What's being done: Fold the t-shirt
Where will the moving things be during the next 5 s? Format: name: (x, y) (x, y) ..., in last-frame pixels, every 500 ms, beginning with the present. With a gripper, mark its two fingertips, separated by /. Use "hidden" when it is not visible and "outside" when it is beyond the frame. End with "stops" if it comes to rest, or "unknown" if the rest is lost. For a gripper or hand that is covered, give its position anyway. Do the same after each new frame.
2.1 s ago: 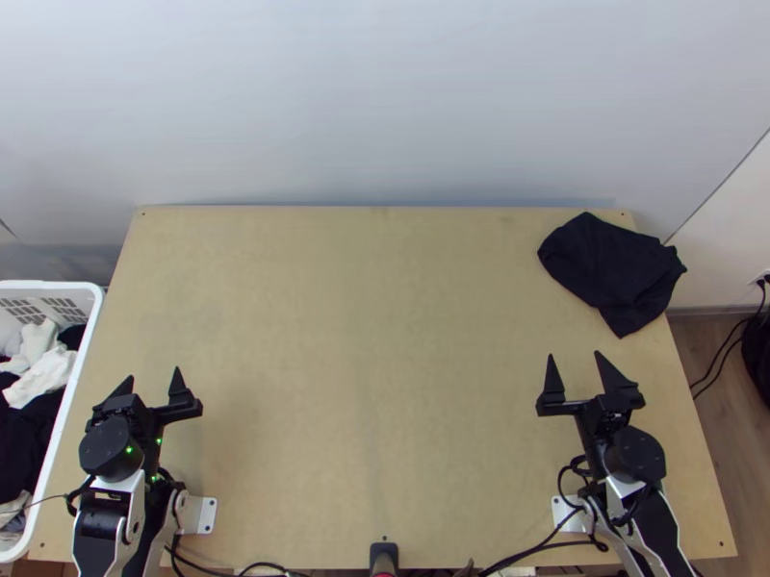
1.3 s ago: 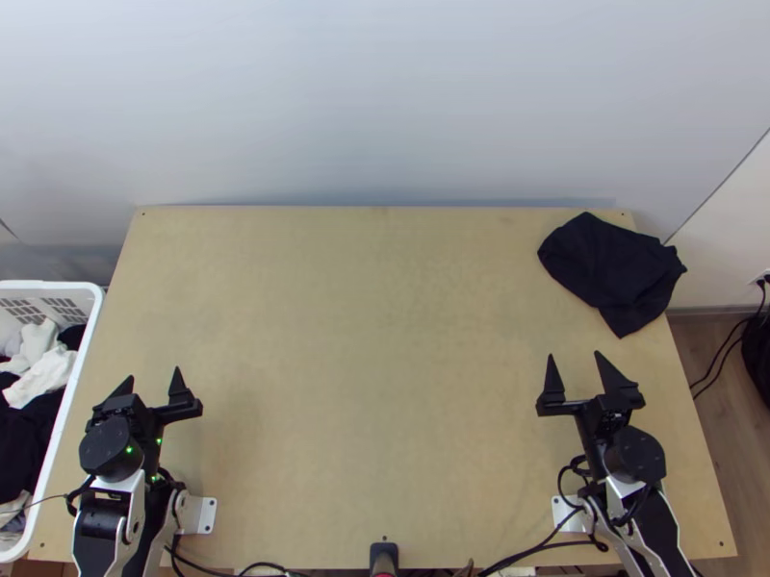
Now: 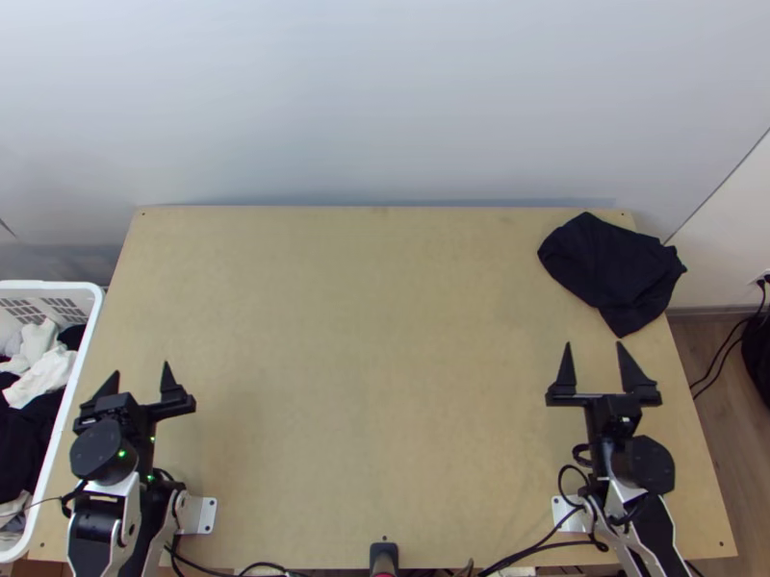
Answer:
black t-shirt with white lettering: (20, 438) (20, 438) (20, 438) (20, 438) (20, 438) (20, 435) (21, 415) (39, 374) (129, 325) (202, 329) (282, 327)
robot's left gripper: (120, 370)/(171, 361) (56, 346)/(109, 325) outside/(33, 344) (1, 438)/(29, 400) (20, 441)/(40, 413) (24, 426)/(26, 423) outside outside (162, 235)/(162, 235) (321, 250)/(321, 250) (439, 254)/(439, 254)
robot's right gripper: (567, 341)/(621, 341) (586, 324)/(647, 324) (588, 295)/(650, 298) (576, 286)/(634, 290) (571, 288)/(628, 292) (569, 289)/(626, 293) (569, 287)/(626, 291) (580, 282)/(639, 287) (596, 279)/(658, 285) (618, 282)/(679, 293) (642, 287)/(702, 304)

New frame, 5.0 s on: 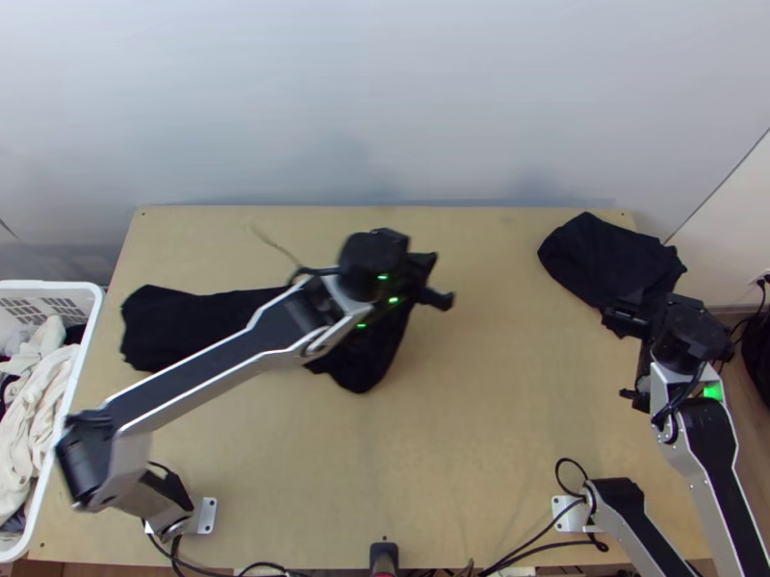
black t-shirt with white lettering: (282, 327) (301, 326) (310, 325) (310, 325) (310, 325) (310, 325) (314, 323) (319, 320) stops
robot's left gripper: (439, 254)/(439, 254) (449, 224)/(458, 227) (342, 257)/(382, 274) (260, 343)/(298, 359) (226, 374)/(261, 385) (232, 382)/(261, 390) (241, 382)/(258, 386) (238, 363)/(238, 363) (211, 308)/(211, 308) (209, 301)/(209, 301) (208, 302)/(208, 302)
robot's right gripper: (642, 287)/(702, 304) (653, 290)/(713, 310) (608, 276)/(667, 286) (531, 261)/(585, 263) (485, 270)/(536, 266) (455, 276)/(503, 268) (438, 281)/(486, 271) (386, 324)/(428, 310) (343, 355)/(380, 340) (320, 359)/(355, 345) (330, 345)/(361, 335)

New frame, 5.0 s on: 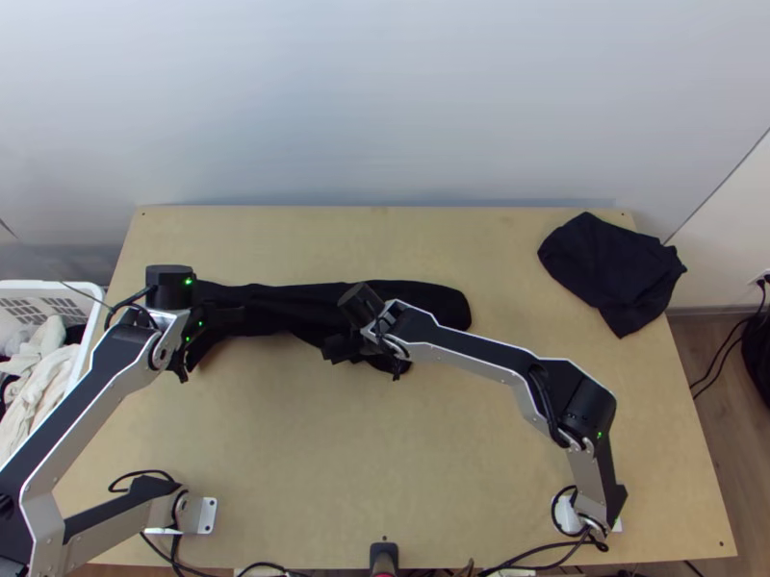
black t-shirt with white lettering: (321, 316) (322, 316) (313, 296) (289, 250) (323, 226) (383, 244) (403, 292) (420, 304) (442, 320) (445, 344) (445, 348)
robot's left gripper: (208, 302)/(208, 302) (208, 298)/(208, 298) (180, 267)/(180, 267) (129, 208)/(129, 208) (68, 138)/(68, 138) (143, 239)/(143, 239) (223, 344)/(223, 344) (295, 386)/(295, 386) (368, 420)/(368, 420) (404, 393)/(441, 420) (366, 338)/(404, 352)
robot's right gripper: (330, 345)/(361, 335) (353, 347)/(354, 346) (369, 281)/(370, 281) (421, 199)/(421, 199) (520, 122)/(520, 123) (579, 99)/(579, 99) (526, 140)/(526, 140) (530, 194)/(530, 194) (600, 220)/(600, 220) (618, 266)/(618, 266) (620, 265)/(620, 265)

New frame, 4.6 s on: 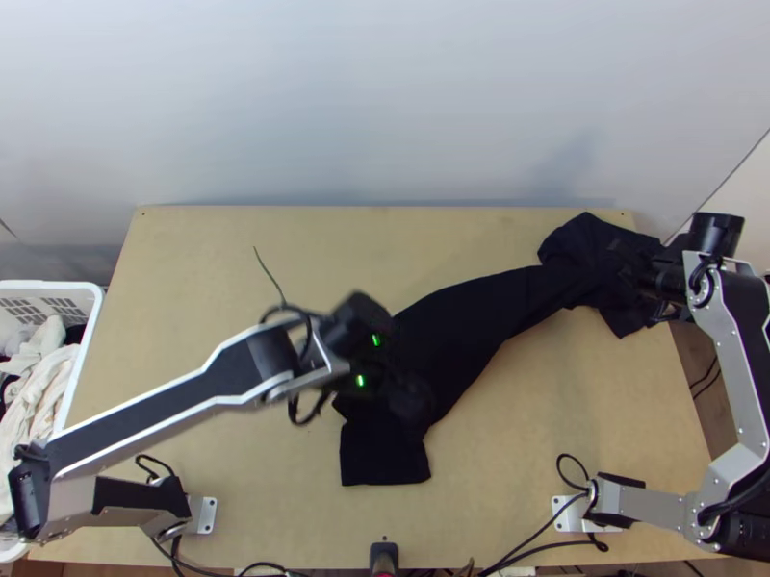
black t-shirt with white lettering: (445, 349) (445, 348) (445, 347) (445, 346) (445, 345) (440, 335) (426, 312) (413, 288) (421, 316) (430, 344) (439, 371)
robot's left gripper: (398, 372)/(436, 396) (367, 338)/(405, 351) (382, 336)/(409, 345) (391, 334)/(399, 336) (390, 332)/(400, 335) (385, 325)/(403, 331) (399, 328)/(399, 328) (363, 251)/(363, 251) (298, 201)/(298, 201) (349, 313)/(349, 313) (396, 402)/(396, 402)
robot's right gripper: (622, 269)/(622, 269) (618, 264)/(618, 264) (609, 259)/(609, 259) (603, 253)/(603, 253) (599, 254)/(599, 254) (591, 253)/(591, 253) (589, 251)/(589, 251) (566, 197)/(566, 197) (560, 130)/(560, 130) (556, 189)/(556, 189) (569, 274)/(569, 274)

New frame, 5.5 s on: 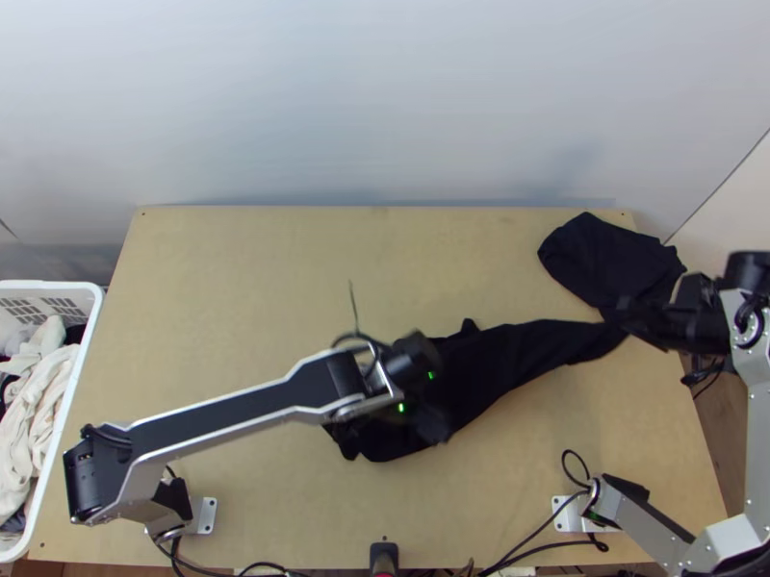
black t-shirt with white lettering: (451, 381) (449, 385) (449, 383) (449, 381) (460, 345) (480, 240) (541, 192) (498, 220) (425, 261) (374, 306) (358, 324)
robot's left gripper: (416, 405)/(447, 426) (394, 324)/(434, 332) (389, 325)/(426, 334) (400, 340)/(414, 344) (410, 299)/(410, 299) (353, 174)/(353, 174) (323, 97)/(323, 97) (289, 106)/(289, 106) (233, 190)/(233, 190) (192, 271)/(192, 271) (176, 336)/(176, 336)
robot's right gripper: (617, 320)/(617, 320) (633, 346)/(633, 346) (631, 336)/(631, 336) (624, 322)/(624, 322) (628, 270)/(628, 270) (686, 143)/(686, 143) outside outside (568, 108)/(568, 108) (410, 178)/(410, 178) (350, 213)/(350, 213)

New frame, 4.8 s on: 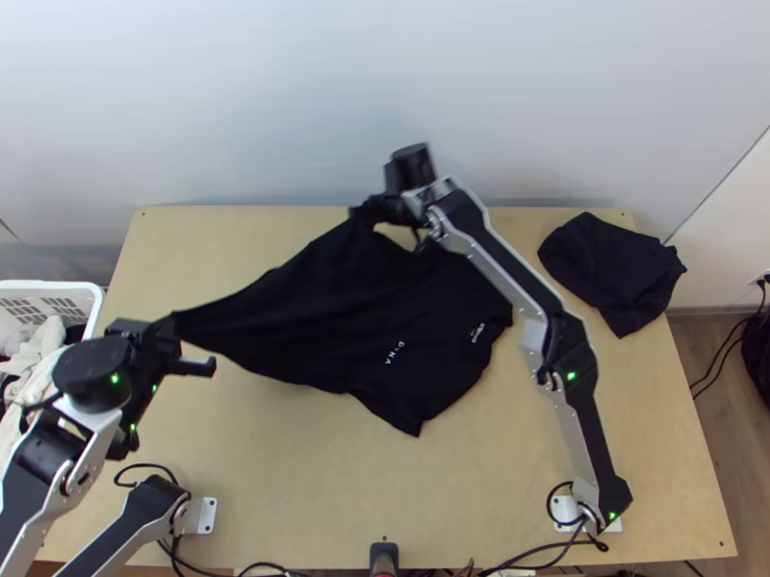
black t-shirt with white lettering: (361, 321) (354, 328) (349, 331) stops
robot's left gripper: (177, 311)/(177, 311) (167, 368)/(167, 368) (167, 365)/(167, 365) (150, 358)/(195, 350) (153, 320)/(198, 309) (207, 259)/(248, 252) (280, 250)/(309, 250) (284, 268)/(312, 271) (300, 279)/(300, 279) (272, 265)/(272, 265) (255, 255)/(255, 255)
robot's right gripper: (367, 202)/(367, 202) (323, 222)/(323, 222) (282, 224)/(310, 217) (291, 204)/(338, 193) (281, 252)/(324, 240) (316, 236)/(357, 236) (400, 193)/(440, 202) (434, 198)/(472, 209) (440, 213)/(475, 223) (414, 224)/(447, 231) (422, 226)/(425, 227)

